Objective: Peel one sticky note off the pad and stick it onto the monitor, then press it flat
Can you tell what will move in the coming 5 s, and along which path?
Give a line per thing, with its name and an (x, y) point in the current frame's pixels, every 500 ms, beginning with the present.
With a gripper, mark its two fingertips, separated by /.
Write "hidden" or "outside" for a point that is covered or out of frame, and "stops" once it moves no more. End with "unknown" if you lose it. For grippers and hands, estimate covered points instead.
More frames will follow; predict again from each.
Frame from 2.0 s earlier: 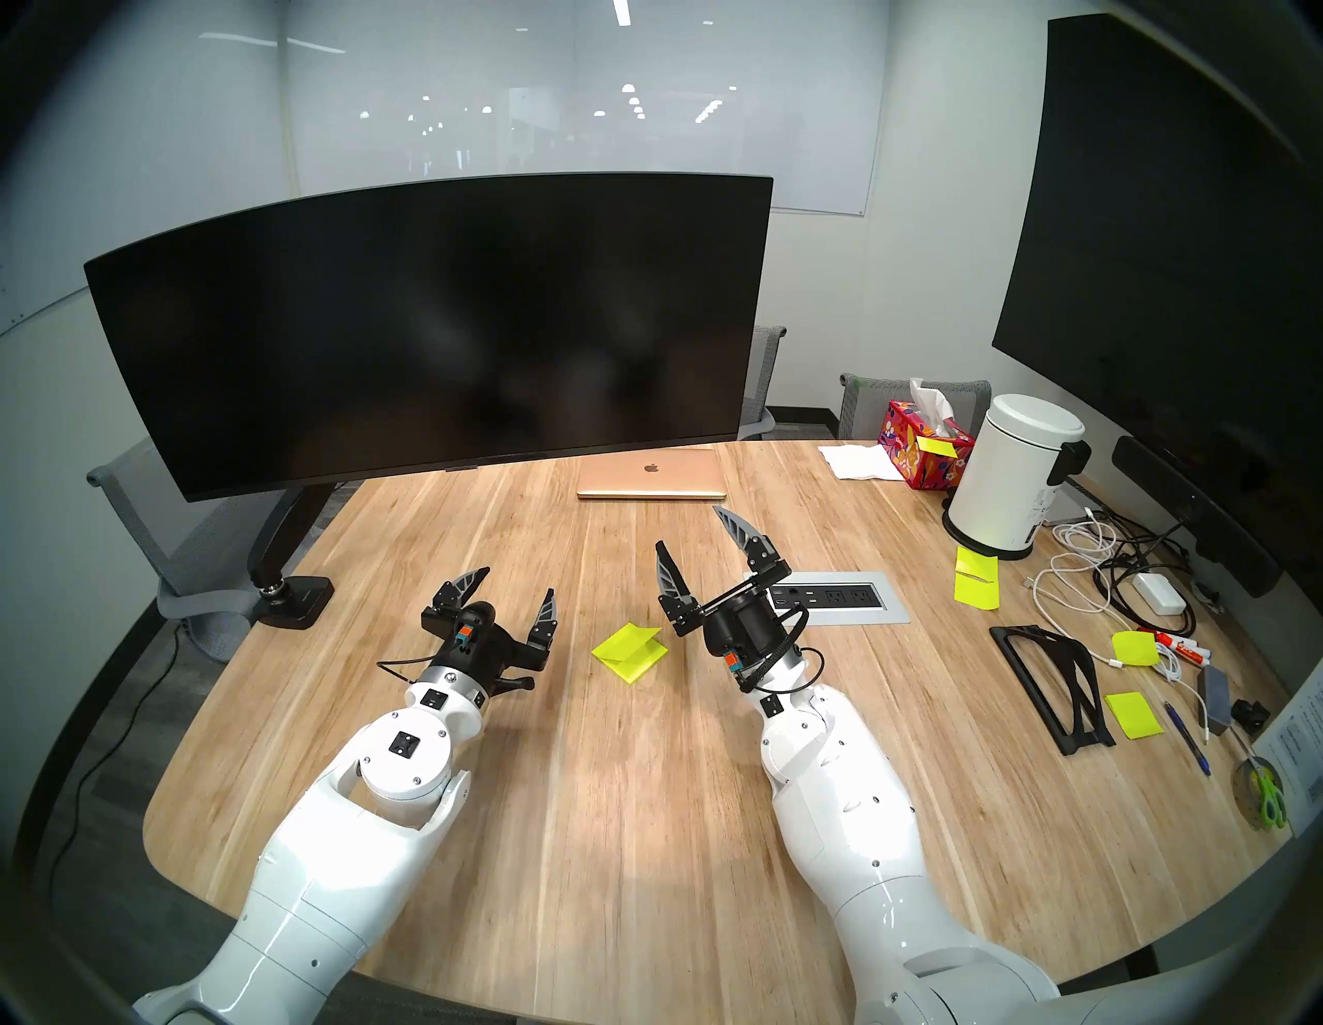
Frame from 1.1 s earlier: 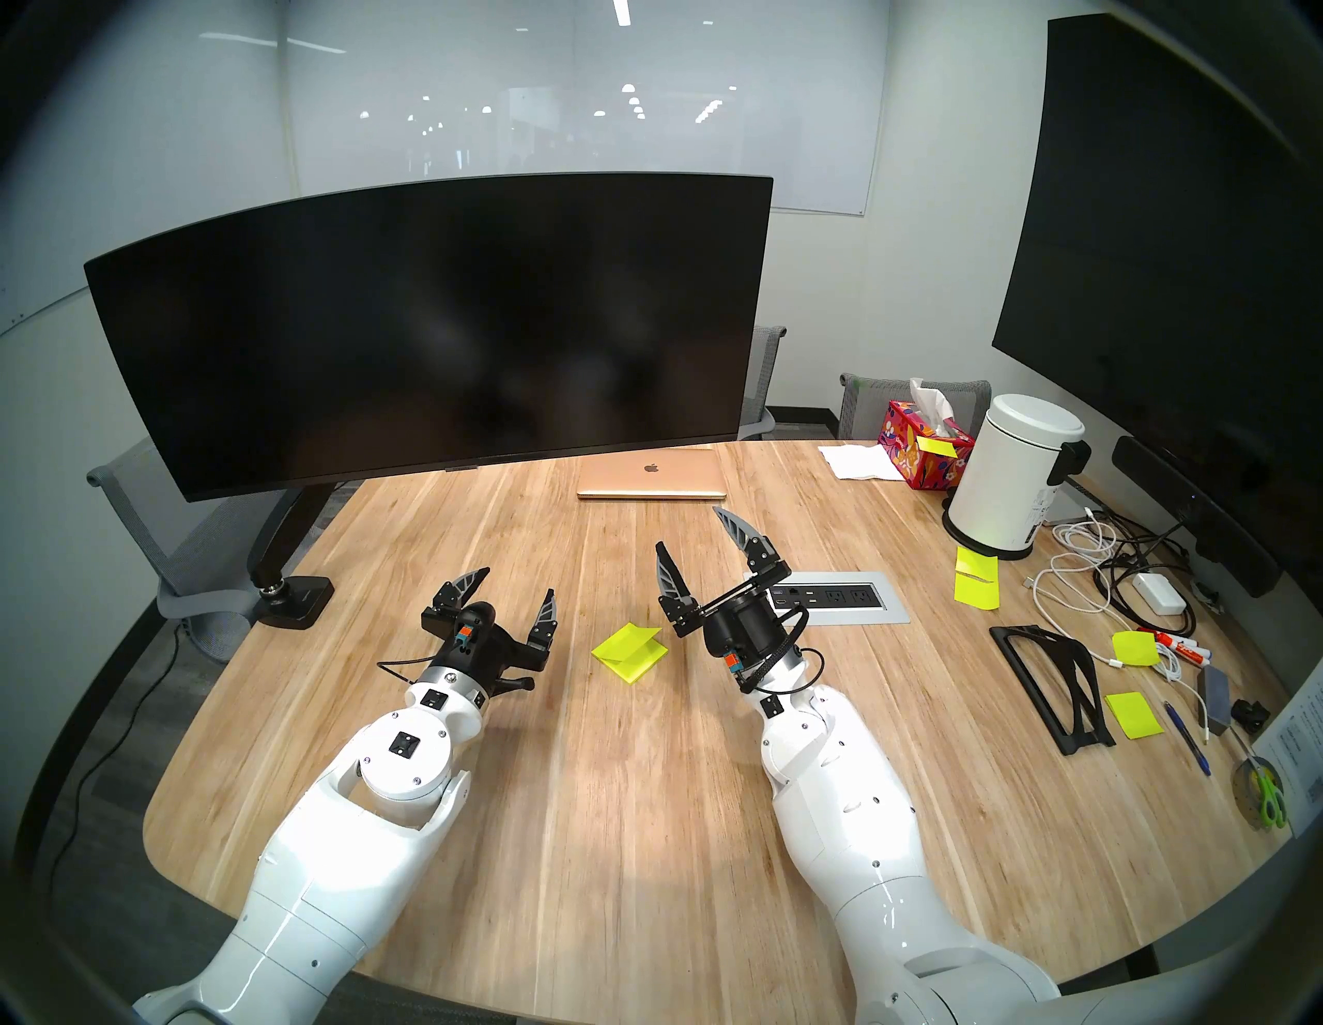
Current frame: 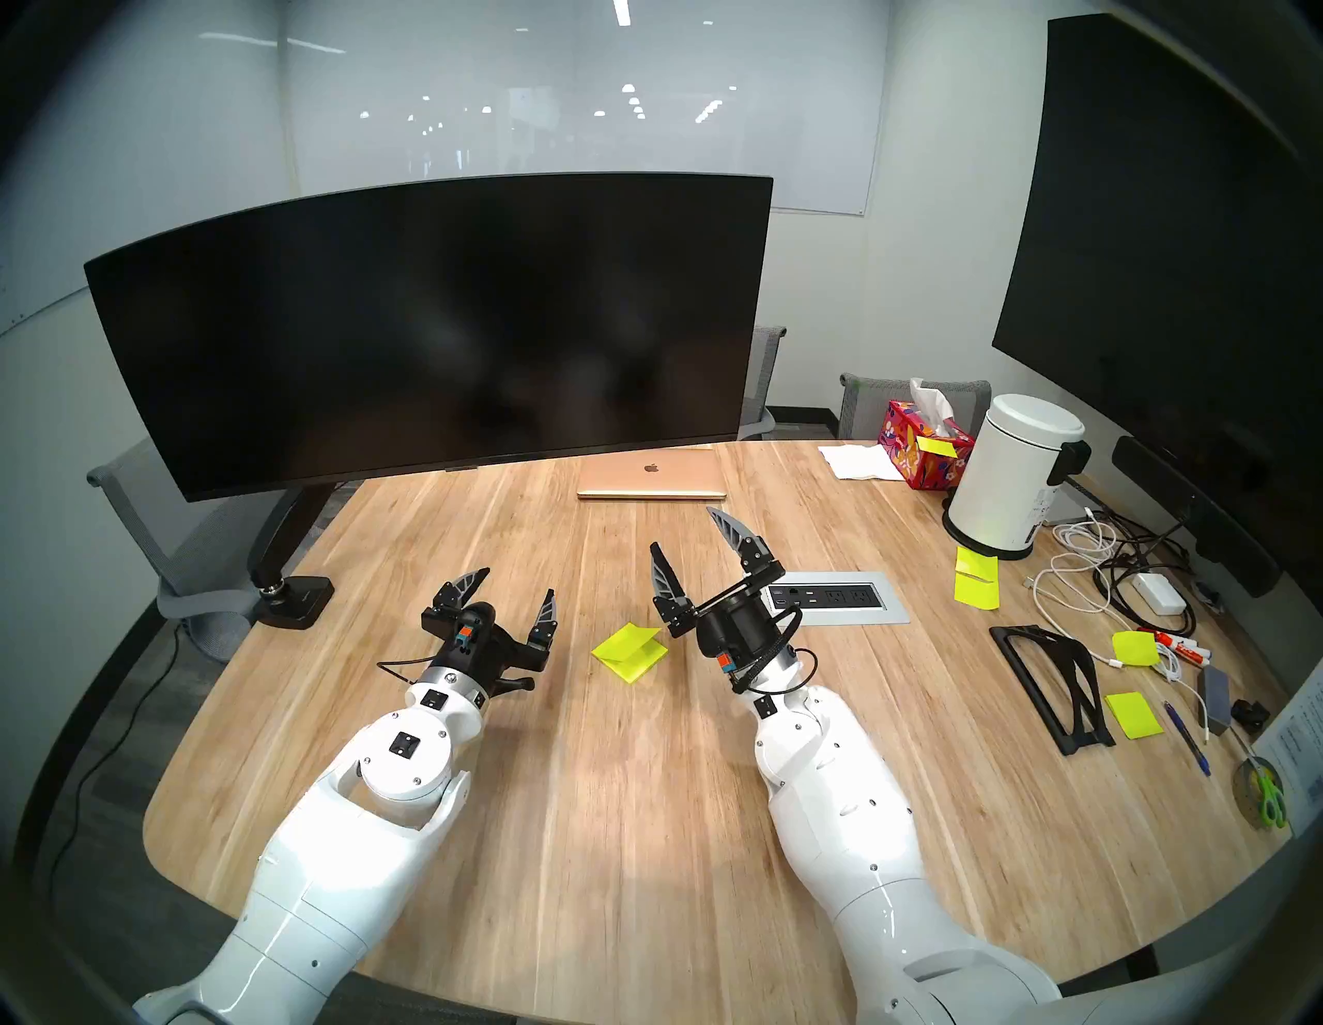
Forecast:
robot's right gripper: (707, 506)/(655, 542) (711, 512)/(662, 551) (715, 519)/(670, 562) (706, 525)/(666, 570) (700, 526)/(662, 573) (701, 530)/(669, 579) (695, 533)/(673, 584) (682, 538)/(668, 591) (668, 548)/(662, 602) (658, 553)/(656, 605) (651, 573)/(656, 619)

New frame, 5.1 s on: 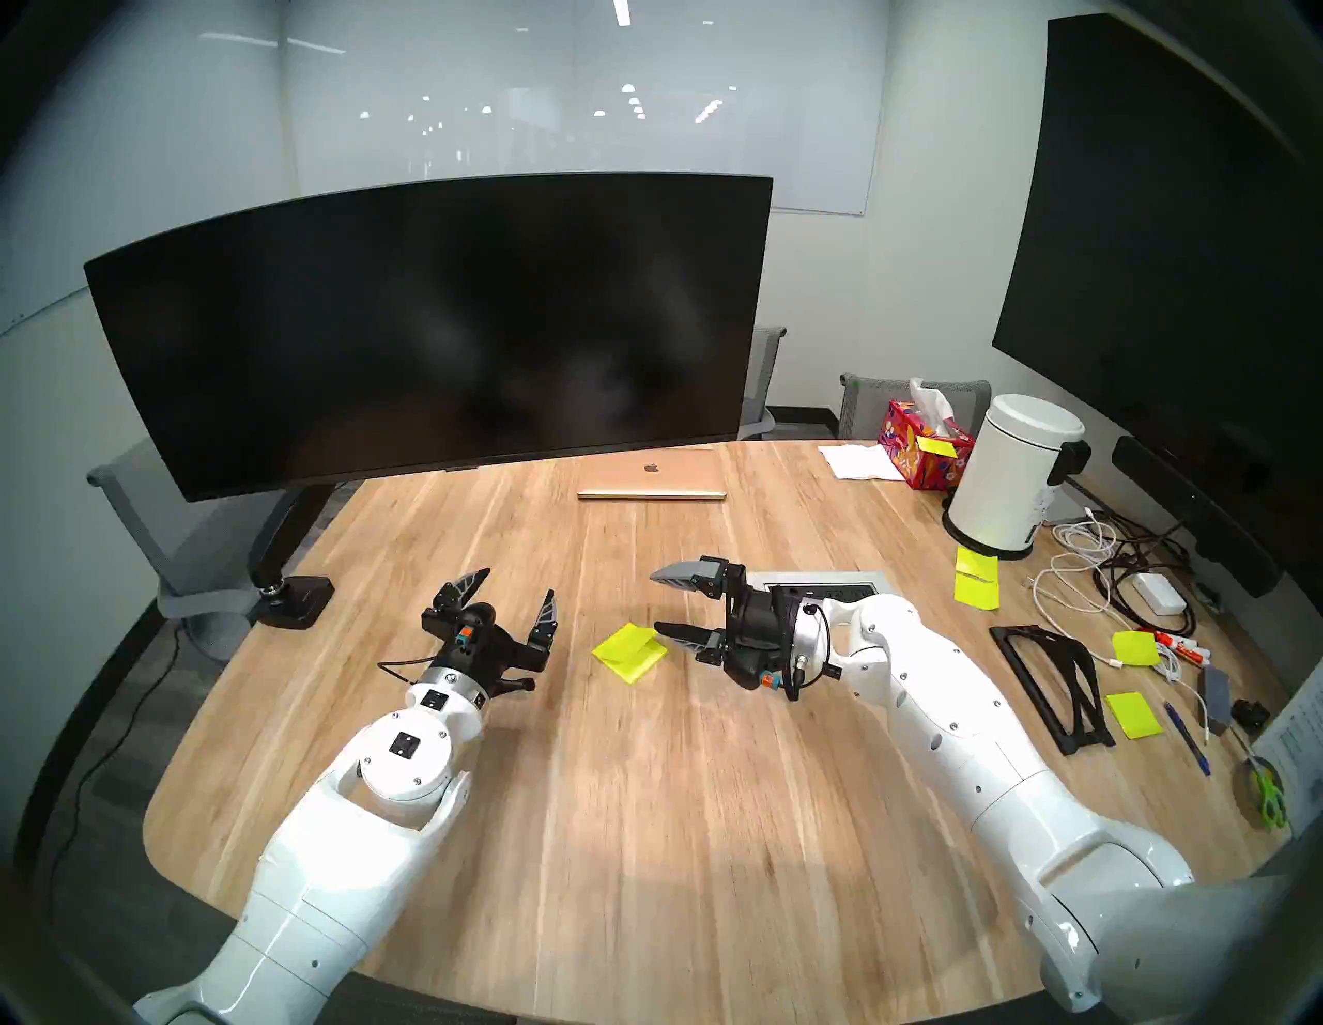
robot's right gripper: (651, 575)/(656, 620) (650, 573)/(657, 617) (655, 581)/(665, 624) (655, 597)/(669, 636) (655, 590)/(670, 634) (647, 596)/(665, 642) (642, 600)/(661, 646) (648, 598)/(667, 646) (645, 598)/(664, 647) (638, 602)/(657, 652) (631, 601)/(649, 651)

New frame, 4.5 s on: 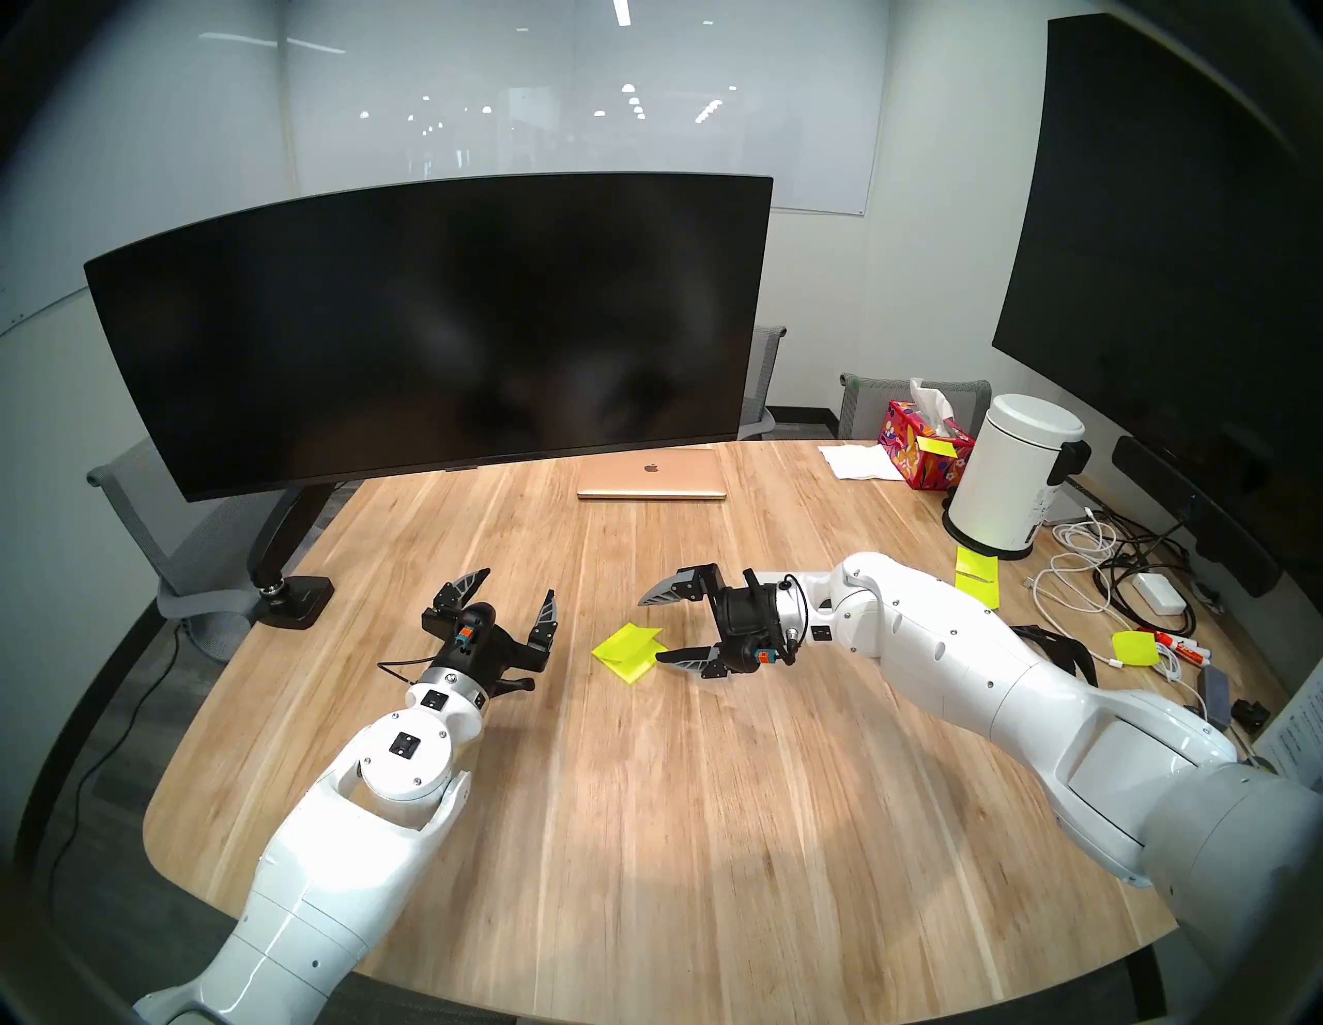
robot's right gripper: (638, 602)/(657, 652) (631, 601)/(649, 651) (627, 605)/(644, 654) (633, 604)/(650, 652) (626, 603)/(642, 652) (626, 603)/(643, 650) (625, 599)/(641, 647) (630, 627)/(630, 630) stops

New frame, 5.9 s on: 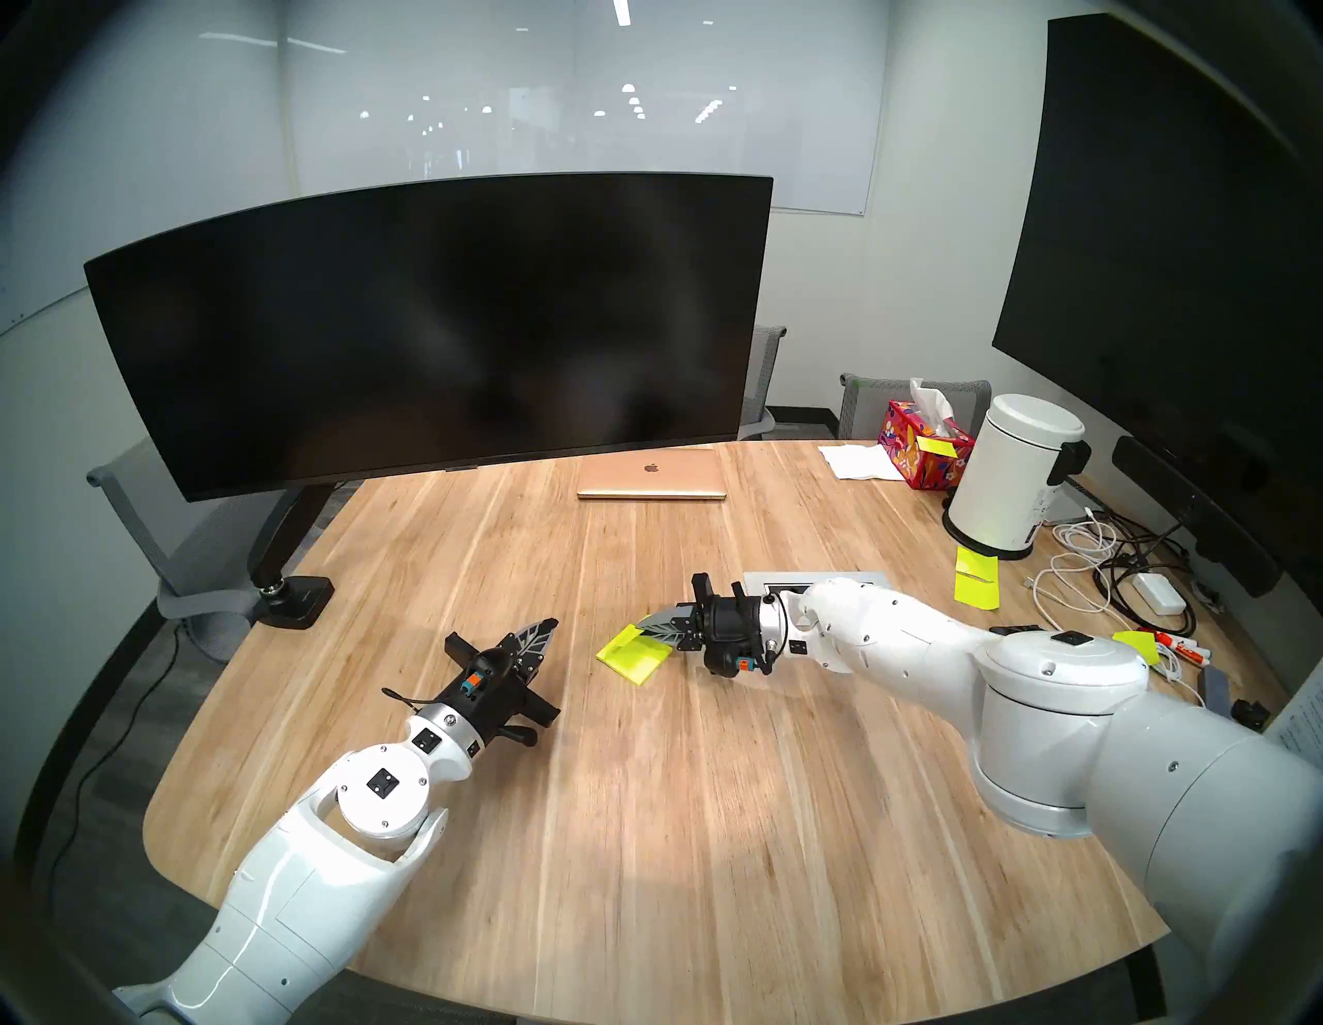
robot's left gripper: (554, 619)/(555, 620) (562, 623)/(563, 624) (579, 617)/(580, 619) (588, 623)/(589, 625) (603, 657)/(605, 660) (593, 665)/(594, 667) (606, 651)/(608, 653) stops

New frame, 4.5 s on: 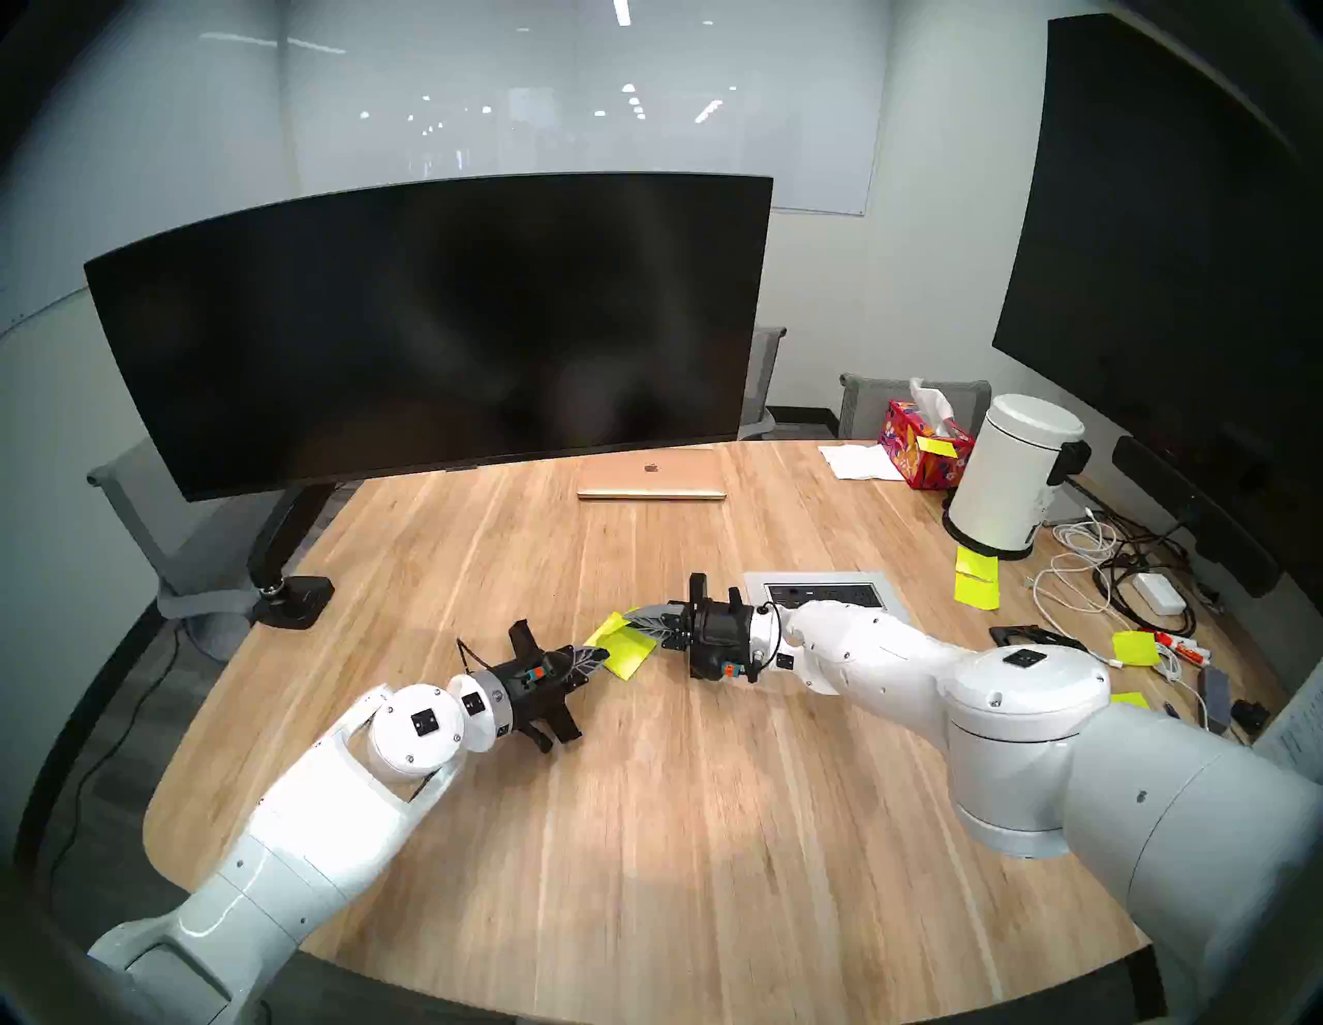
yellow sticky note: (614, 630) (612, 630) (612, 627) (614, 628) (614, 623) (609, 610) (603, 596) (597, 582) (601, 569) stops
robot's left gripper: (606, 650)/(607, 652) (610, 651)/(611, 653) (607, 642)/(608, 644) (618, 650)/(619, 652) (619, 647)/(620, 649) (616, 652)/(616, 654) (614, 655)/(615, 657) (605, 648)/(606, 649) (519, 593)/(567, 631) (494, 597)/(549, 623) (490, 578)/(547, 599)
robot's right gripper: (624, 616)/(624, 618) (624, 615)/(624, 617) (624, 613)/(624, 615) (624, 612)/(624, 614) (624, 611)/(624, 613) (619, 601)/(618, 602) (616, 575)/(615, 577) (615, 582)/(614, 584) (624, 573)/(623, 575) stops

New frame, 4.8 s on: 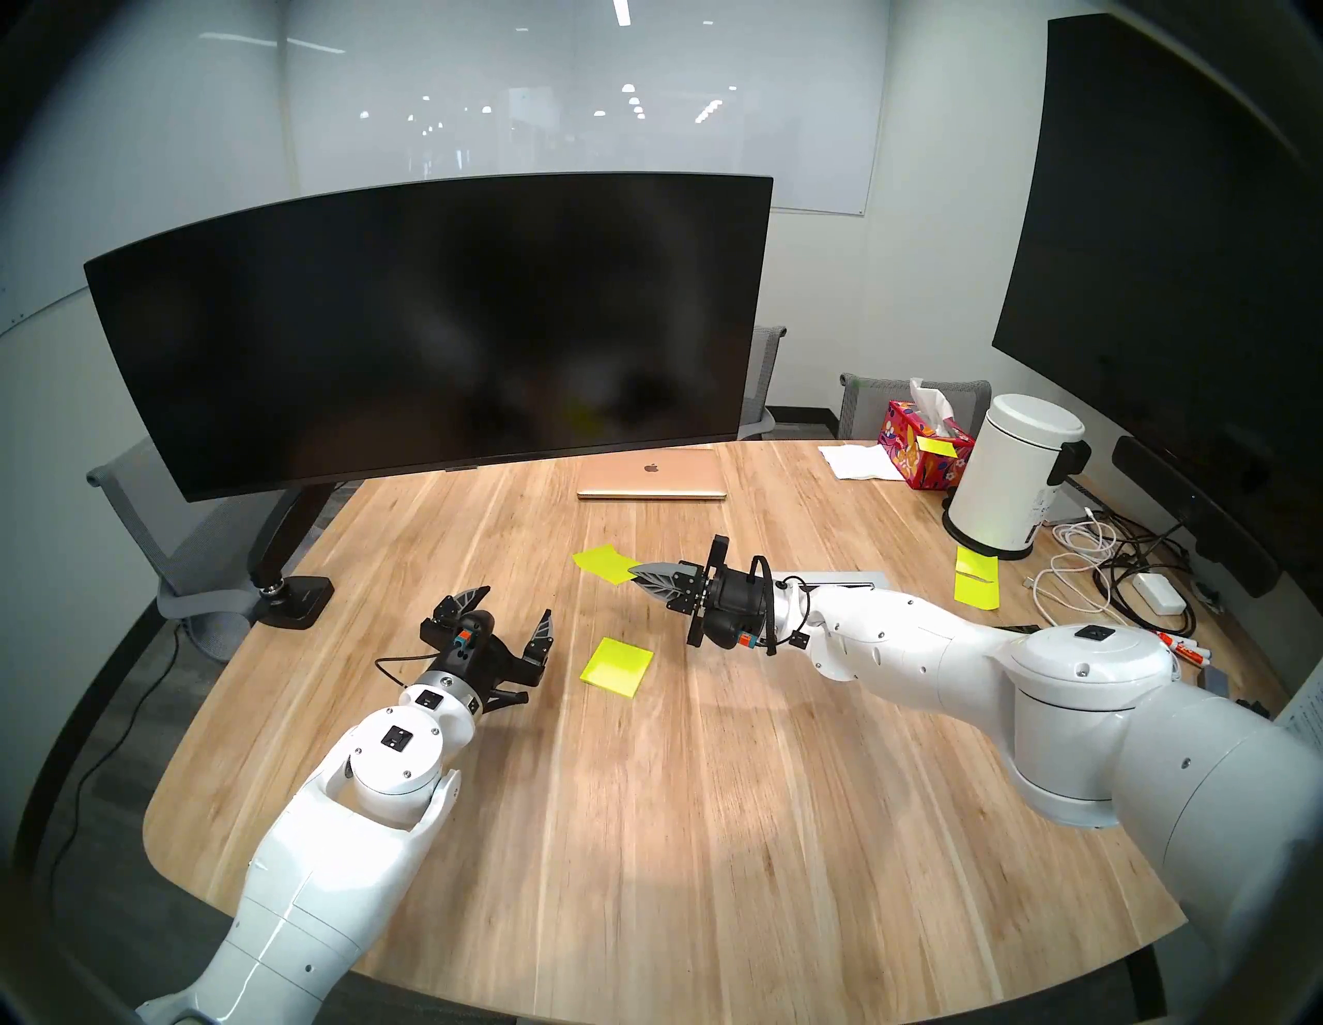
yellow sticky note: (608, 564) (610, 566) (610, 568) (603, 567) (600, 551) (606, 543) (611, 530) (613, 514) (615, 503) (630, 497) (640, 490)
robot's right gripper: (629, 569)/(629, 571) (631, 571)/(631, 573) (632, 573)/(631, 575) (624, 573)/(624, 576) (622, 557)/(621, 559) (625, 554)/(624, 556) (635, 540)/(635, 542) (624, 523)/(623, 525) (620, 510)/(619, 512) (649, 509)/(649, 511) (666, 500)/(666, 502)

